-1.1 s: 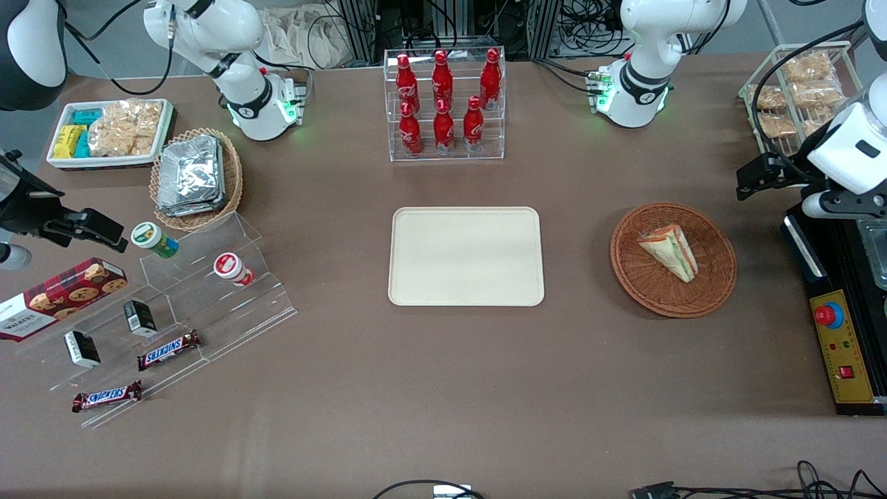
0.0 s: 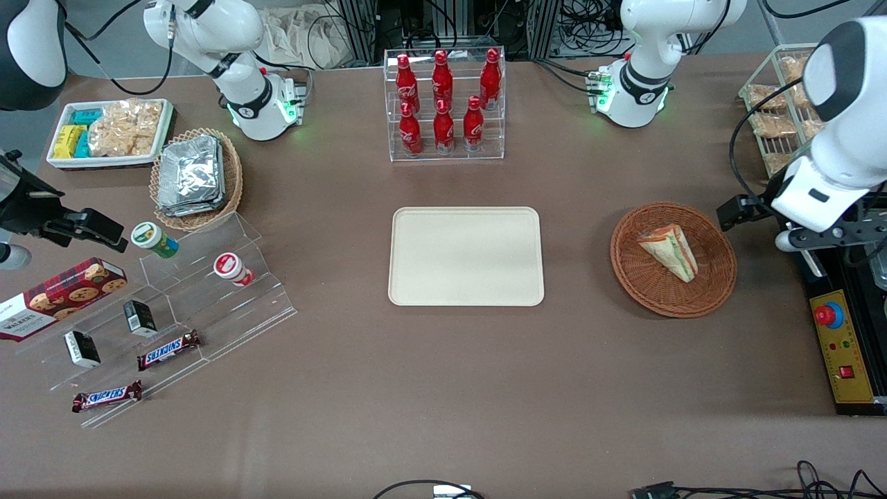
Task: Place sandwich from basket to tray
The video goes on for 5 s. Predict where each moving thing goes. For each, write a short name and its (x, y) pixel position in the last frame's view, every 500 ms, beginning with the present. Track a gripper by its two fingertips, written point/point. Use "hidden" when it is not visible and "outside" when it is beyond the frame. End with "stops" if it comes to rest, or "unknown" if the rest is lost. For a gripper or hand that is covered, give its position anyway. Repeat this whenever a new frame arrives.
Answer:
triangular sandwich: (671, 251) (671, 251) (671, 251) (671, 251) (671, 251) (671, 251) (674, 247) (681, 238) (676, 237) (654, 242) (596, 250)
gripper: (724, 227)/(776, 220) (701, 230)/(741, 214) (681, 234)/(714, 216) (670, 238)/(700, 220) (661, 249)/(689, 231) (659, 249)/(679, 236) (664, 244)/(672, 239) (683, 222)/(690, 220) (678, 217)/(686, 218) (657, 218)/(665, 220) (595, 225)/(602, 226)

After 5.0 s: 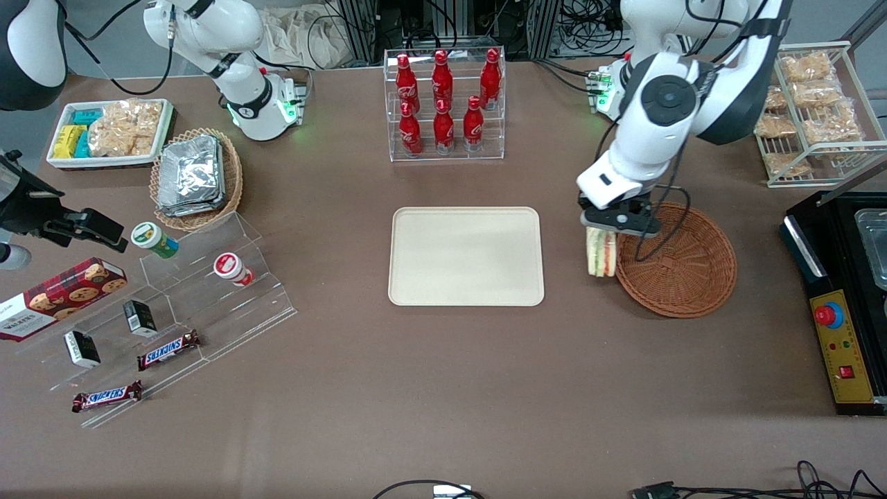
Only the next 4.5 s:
triangular sandwich: (600, 249) (537, 252) (509, 253) stops
gripper: (599, 224)/(607, 226) (534, 226)/(540, 227) (502, 225)/(510, 226) (502, 232)/(509, 234) (500, 237)/(511, 239) (491, 236)/(524, 241) (517, 250)/(559, 250) (590, 271)/(638, 262) (673, 255)/(726, 250) (714, 229)/(773, 229)

